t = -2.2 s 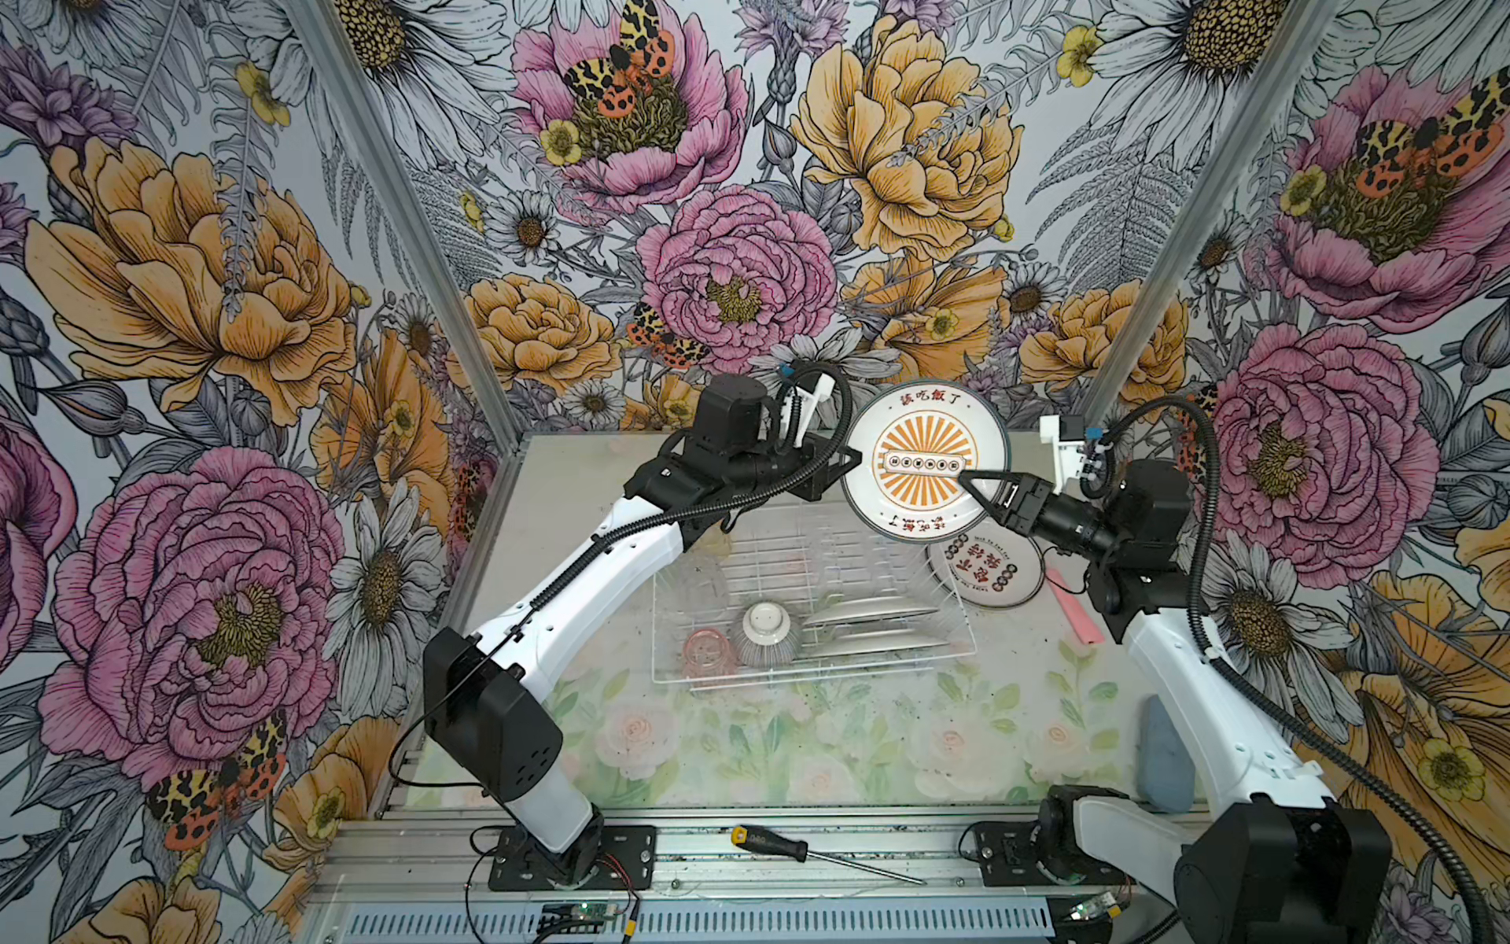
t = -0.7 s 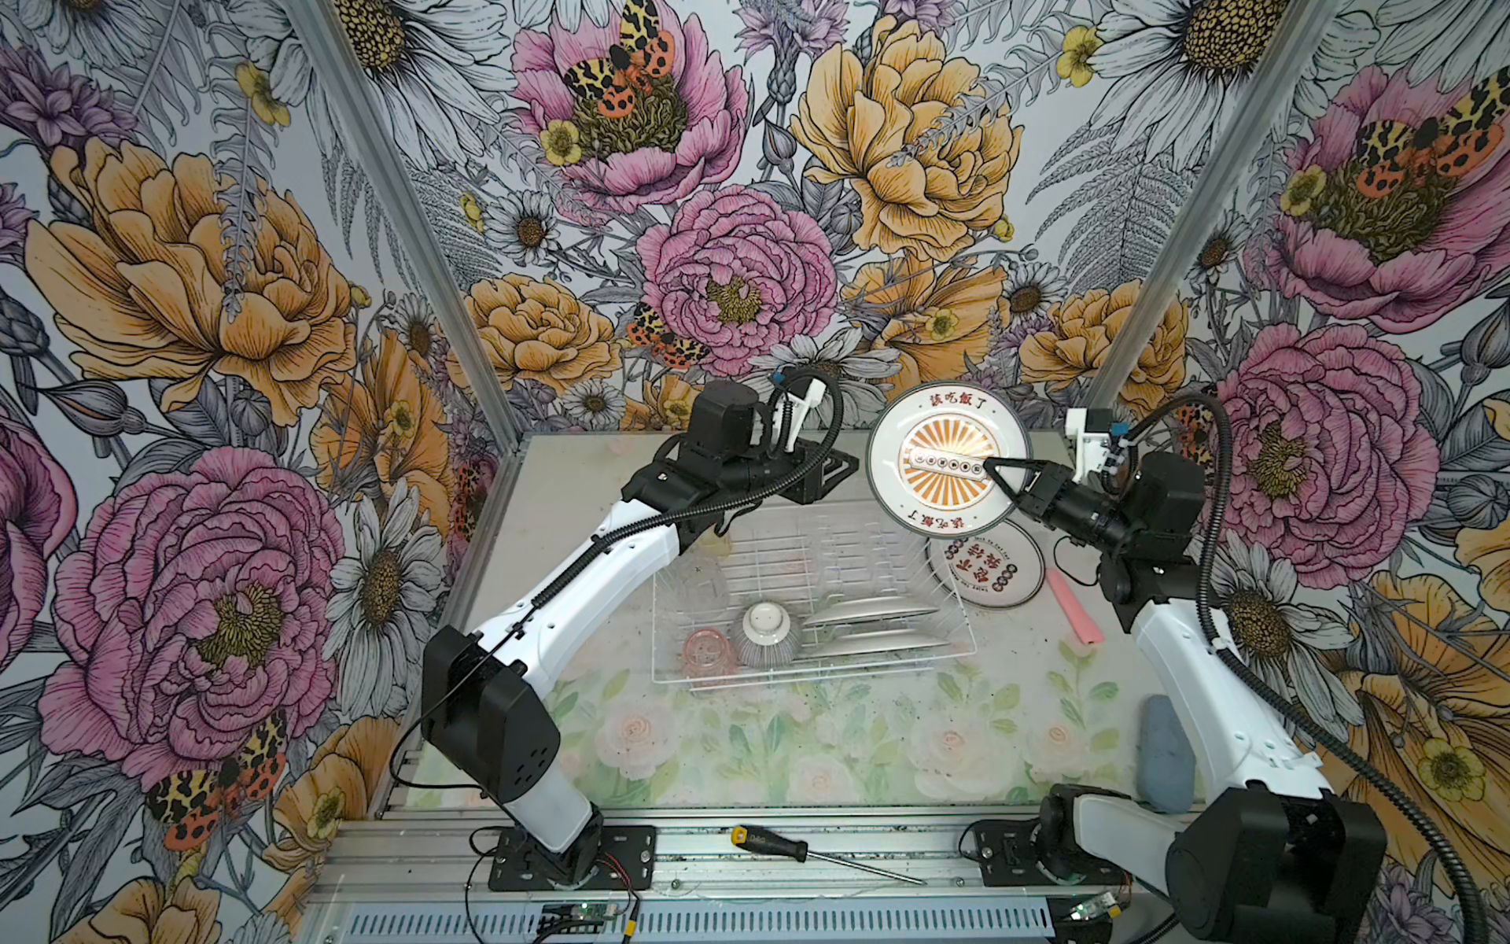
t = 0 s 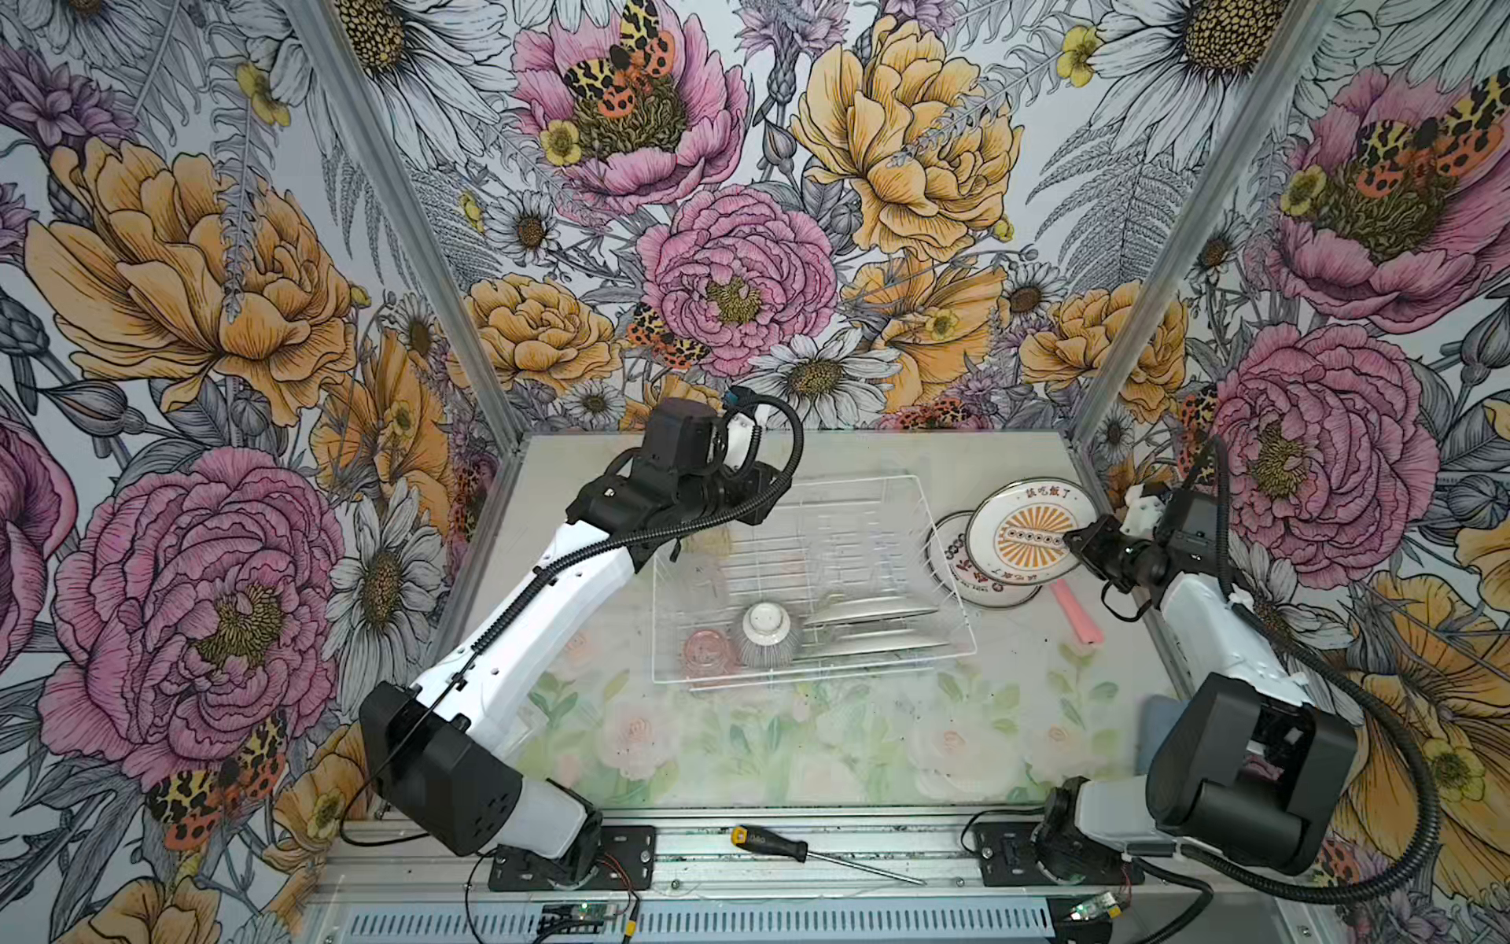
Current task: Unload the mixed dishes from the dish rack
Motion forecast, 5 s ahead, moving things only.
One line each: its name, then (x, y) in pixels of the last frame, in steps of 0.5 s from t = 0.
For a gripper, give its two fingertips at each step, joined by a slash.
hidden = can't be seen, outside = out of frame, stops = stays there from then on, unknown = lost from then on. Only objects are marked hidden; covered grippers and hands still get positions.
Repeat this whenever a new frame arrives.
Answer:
plate with orange sunburst pattern: (1031, 531) (1015, 559) (1010, 562) (1004, 565) (999, 568) (996, 567) (990, 565) stops
robot's left gripper: (772, 478)/(790, 483) (774, 482)/(792, 487) (775, 483)/(792, 489) (775, 483)/(792, 489) (772, 486)/(790, 492) (770, 490)/(788, 495) (765, 493)/(783, 498) (764, 497)/(781, 503) (781, 518)/(799, 526) (866, 592)/(878, 618) (867, 600)/(877, 630)
robot's right gripper: (1065, 537)/(1068, 540) (1047, 562)/(1050, 565) (1041, 565)/(1045, 570) (1034, 565)/(1045, 577) (1028, 582)/(1041, 596) (1017, 589)/(1041, 608) (1006, 576)/(1037, 596) (999, 575)/(1034, 593) (1017, 568)/(1054, 588) (1006, 533)/(1047, 549) (1005, 532)/(1045, 548)

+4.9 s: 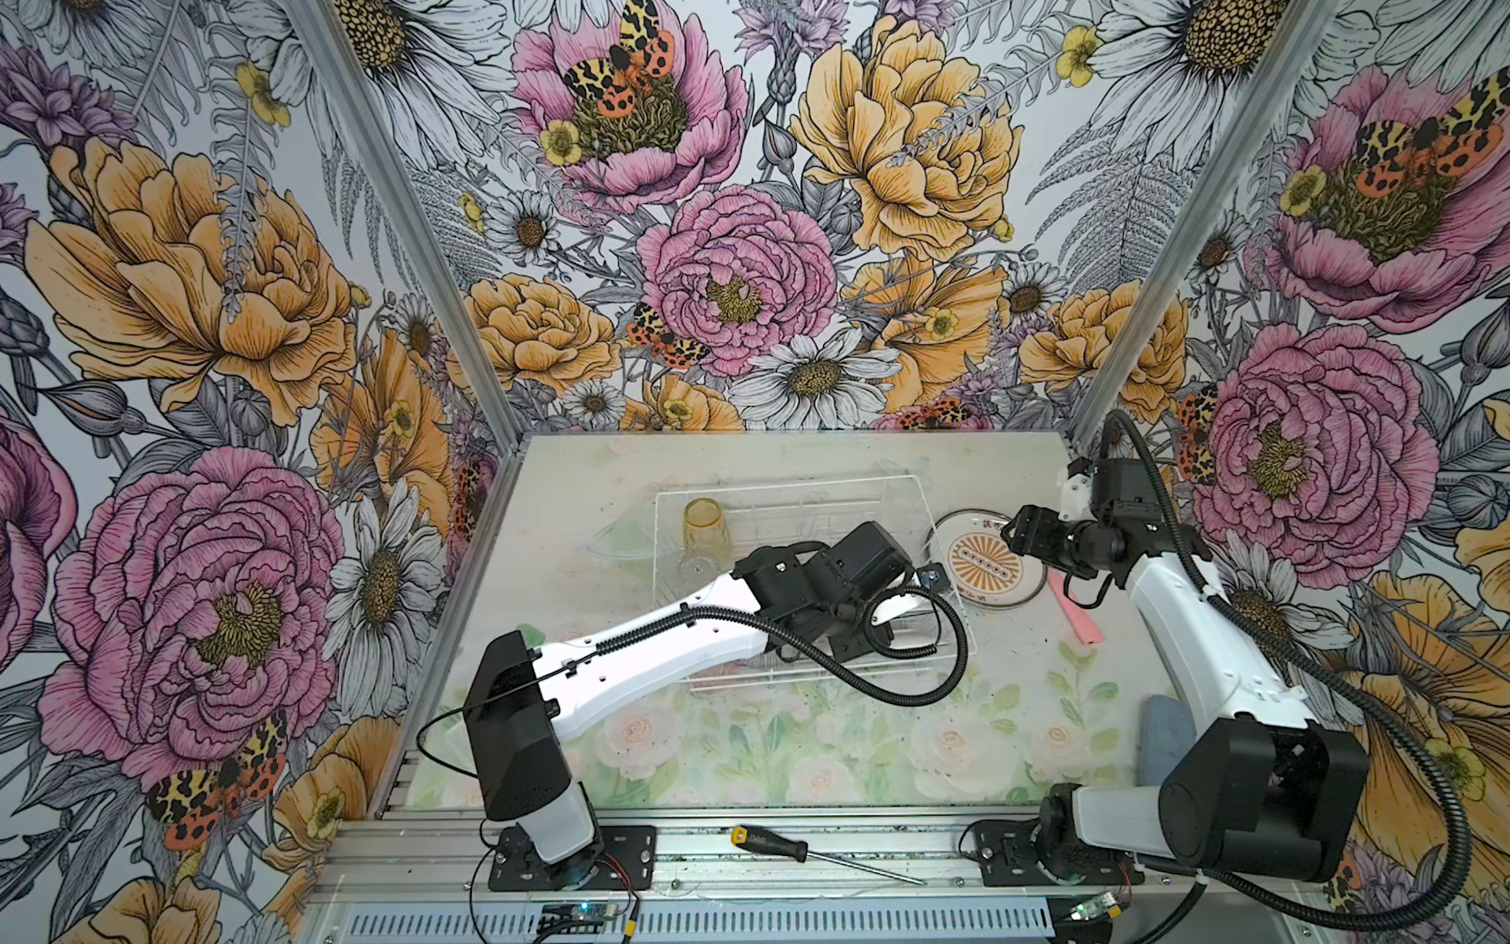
white plate with black characters: (866, 609) (866, 609) (866, 609) (866, 609) (866, 609) (867, 601) (868, 588) (868, 540) (865, 475) (866, 441) (901, 449)
robot's left gripper: (868, 601)/(879, 631) (863, 598)/(869, 622) (858, 583)/(861, 595) (858, 583)/(860, 590) (858, 583)/(859, 587) (857, 582)/(858, 586) (858, 564)/(859, 568) (835, 526)/(837, 530) (808, 464)/(811, 466) (819, 448)/(821, 448) (855, 461)/(857, 461)
robot's right gripper: (1005, 532)/(1045, 548) (1005, 532)/(1045, 548) (1005, 532)/(1045, 548) (1004, 534)/(1045, 549) (1003, 537)/(1043, 552) (1003, 537)/(1043, 552) (1002, 537)/(1042, 552) (998, 536)/(1035, 550) (981, 502)/(1007, 509) (959, 494)/(970, 493) (955, 464)/(957, 463)

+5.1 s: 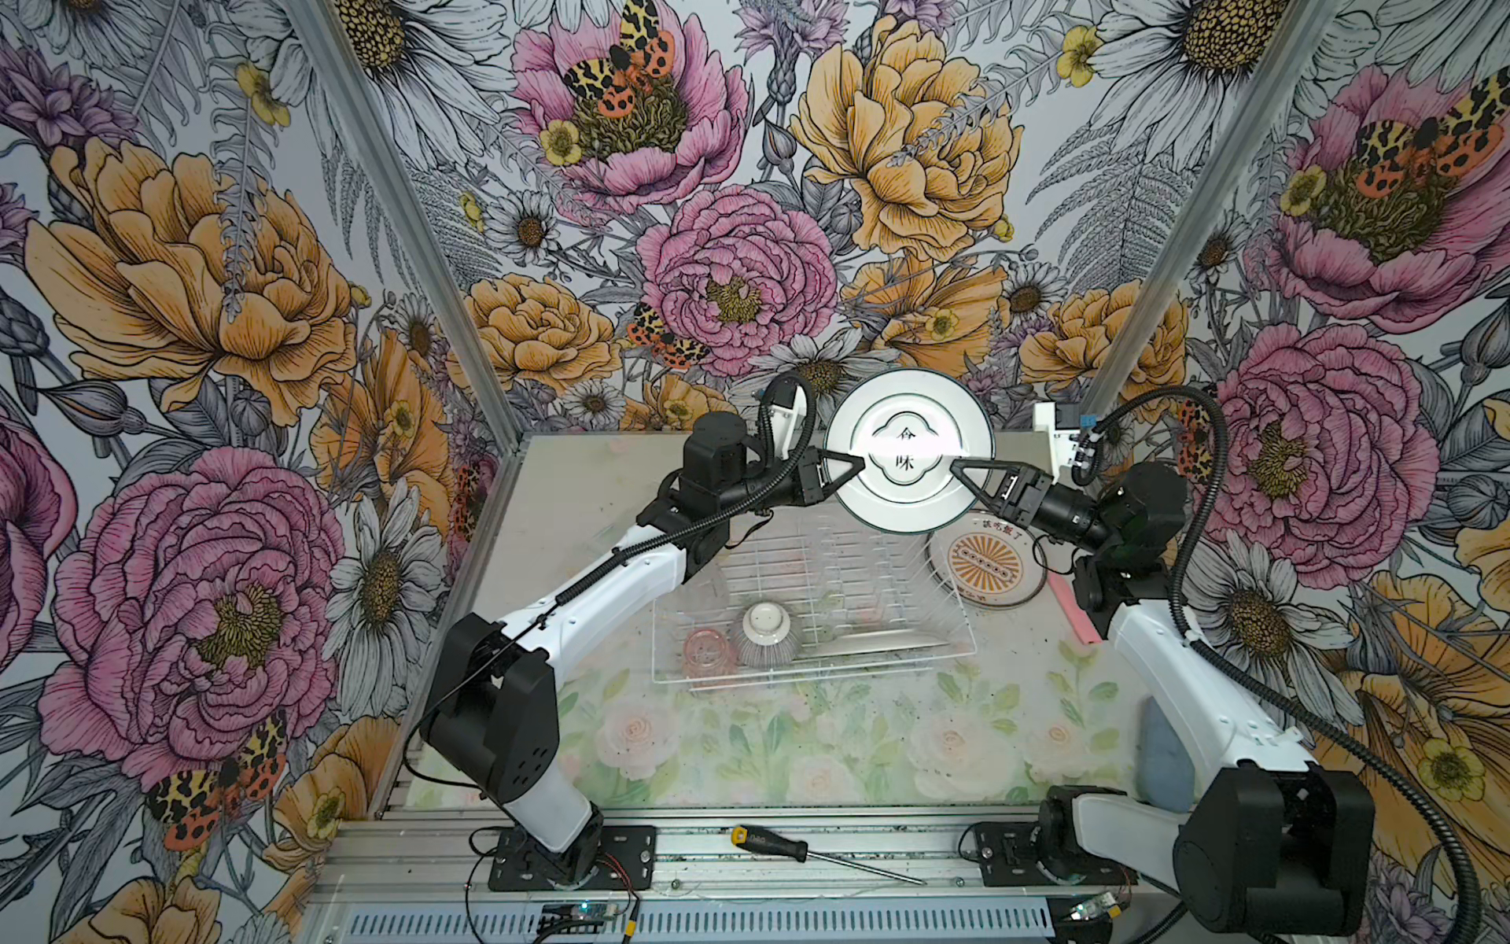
white plate with black characters: (908, 451) (913, 453) (965, 457) (1017, 460) (1010, 514) (1004, 538) (1000, 553) stops
robot's left gripper: (862, 464)/(864, 464) (869, 467)/(871, 467) (868, 484)/(878, 484) (805, 520)/(820, 524) (788, 522)/(804, 528) stops
robot's right gripper: (954, 463)/(955, 463) (955, 463)/(955, 463) (976, 459)/(977, 460) (1056, 481)/(1057, 483) (1046, 531)/(1048, 534) (1039, 552)/(1041, 554) (1034, 568)/(1036, 571) (1036, 570)/(1038, 572) (1039, 577)/(1043, 582) (1037, 588)/(1051, 602) (1030, 579)/(1055, 601)

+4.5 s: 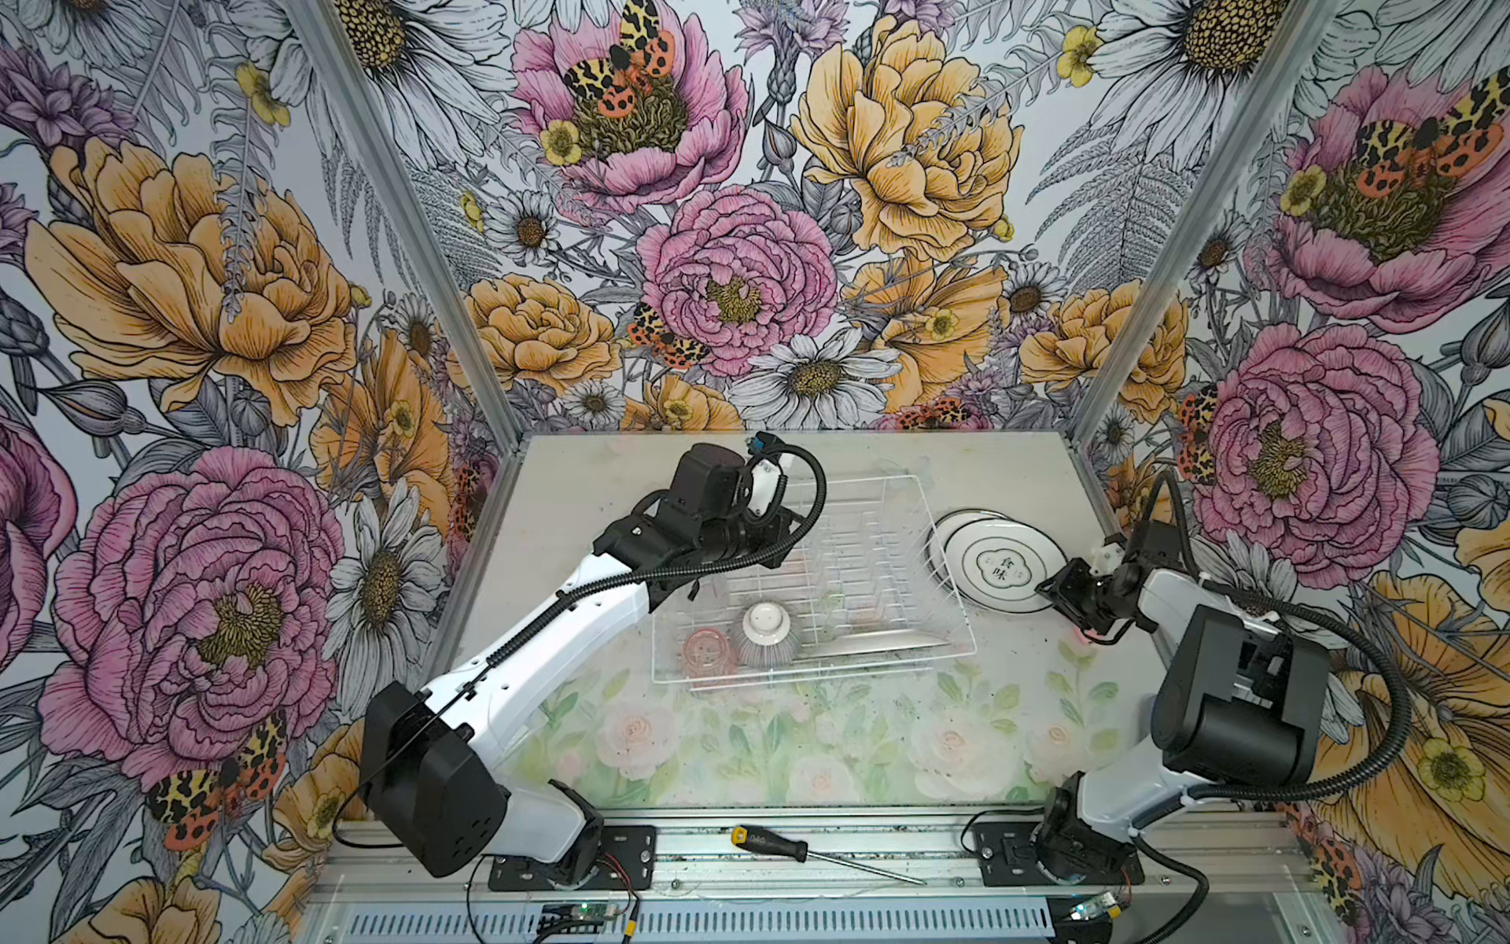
robot's left gripper: (792, 520)/(808, 527) (792, 520)/(808, 527) (791, 522)/(807, 529) (785, 527)/(802, 535) (820, 552)/(836, 568) (883, 647)/(891, 675) (881, 635)/(887, 660) (873, 620)/(876, 633) (869, 611)/(870, 615) (871, 613)/(872, 617) (871, 578)/(873, 583)
robot's right gripper: (1037, 588)/(1051, 602) (1030, 579)/(1055, 601) (1016, 573)/(1049, 599) (1025, 572)/(1064, 599) (1026, 564)/(1066, 591) (1013, 515)/(1058, 532) (1003, 522)/(1048, 538) stops

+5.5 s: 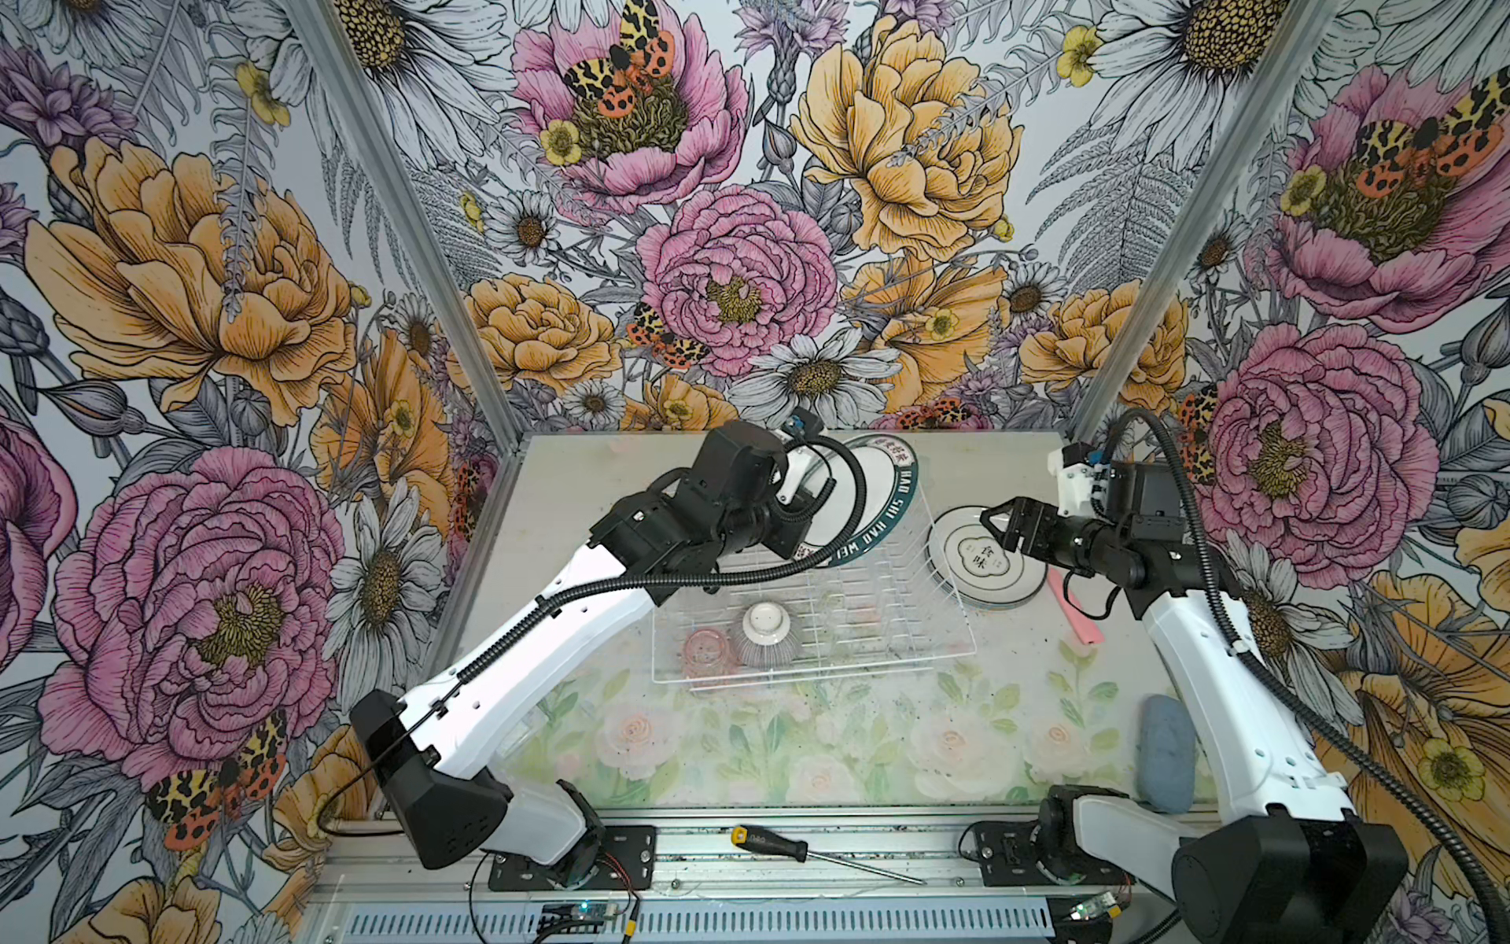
plate with green lettered rim: (852, 500) (861, 473) (897, 470) (920, 466) (939, 461) (998, 497) (1028, 526) (1016, 542) (1007, 551) (1002, 555) (990, 555)
robot's left gripper: (807, 496)/(810, 499) (812, 479)/(815, 479) (847, 481)/(849, 480) (875, 480)/(876, 480) (864, 489)/(876, 487) (791, 496)/(809, 499) (752, 493)/(772, 496) stops
robot's right gripper: (982, 517)/(1021, 529) (949, 507)/(970, 512) (940, 497)/(954, 499) (940, 479)/(944, 481) (950, 472)/(951, 474) (1039, 495)/(1042, 499) (1038, 550)/(1041, 554) (1029, 560)/(1032, 564) (1023, 561)/(1029, 569) (1020, 573)/(1033, 587) (1028, 581)/(1047, 597)

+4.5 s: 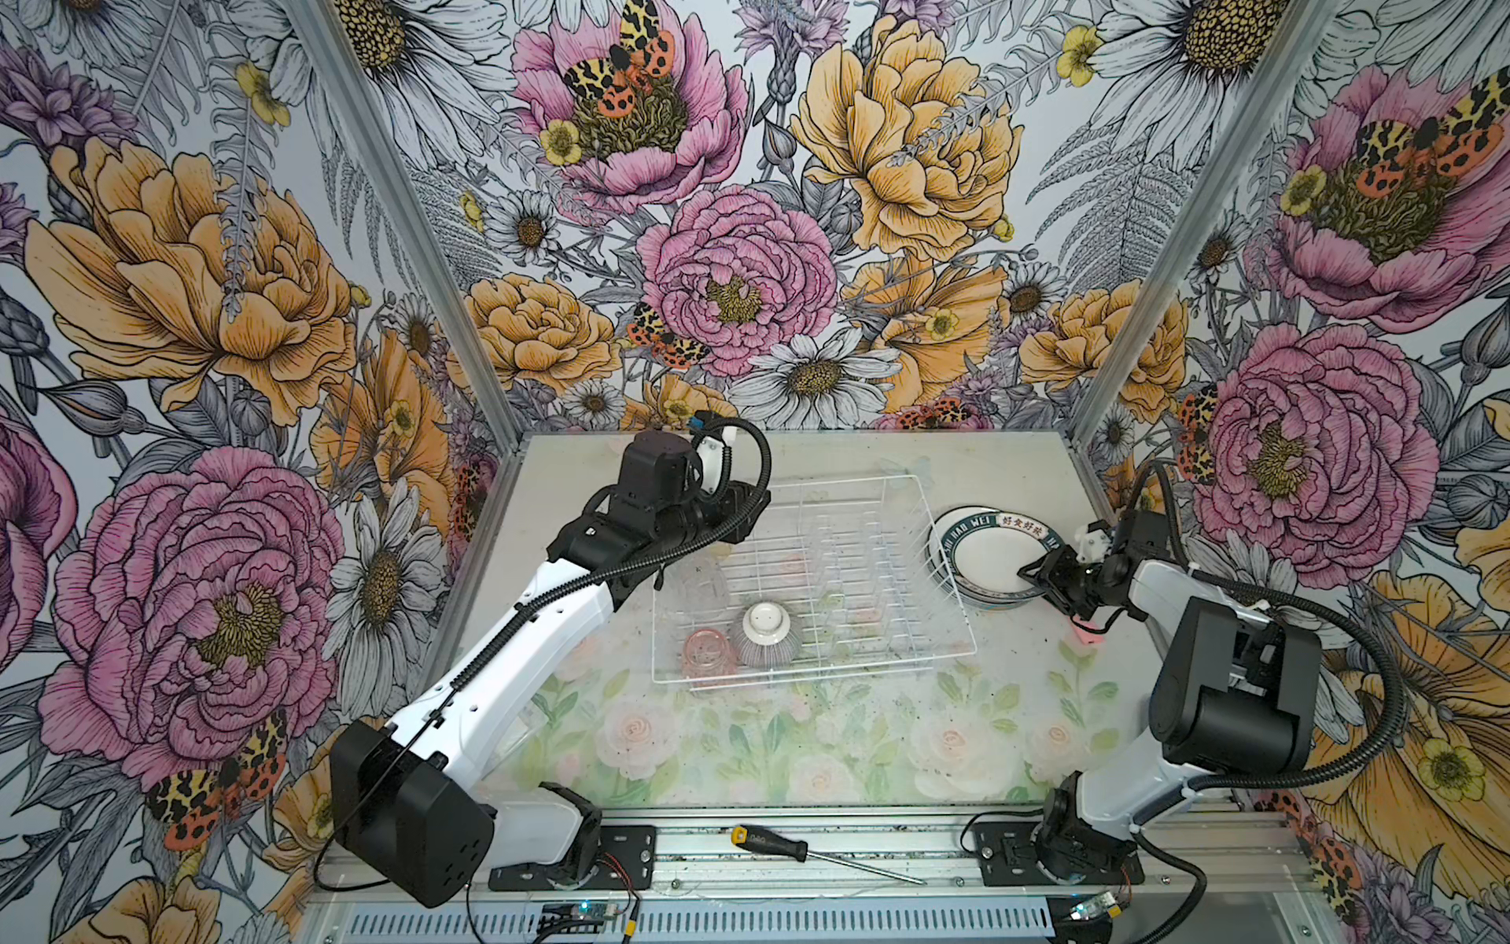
robot's left gripper: (748, 494)/(768, 497) (746, 501)/(766, 504) (737, 508)/(757, 511) (698, 541)/(721, 543) (693, 559)/(736, 563) (676, 571)/(730, 575) (680, 576)/(727, 581) (687, 570)/(728, 575) (690, 565)/(730, 572) (690, 576)/(733, 585) (693, 577)/(732, 584)
robot's right gripper: (1020, 573)/(1033, 587) (1028, 581)/(1047, 597) (1033, 586)/(1054, 602) (1005, 522)/(1031, 532) (960, 525)/(986, 532) stops

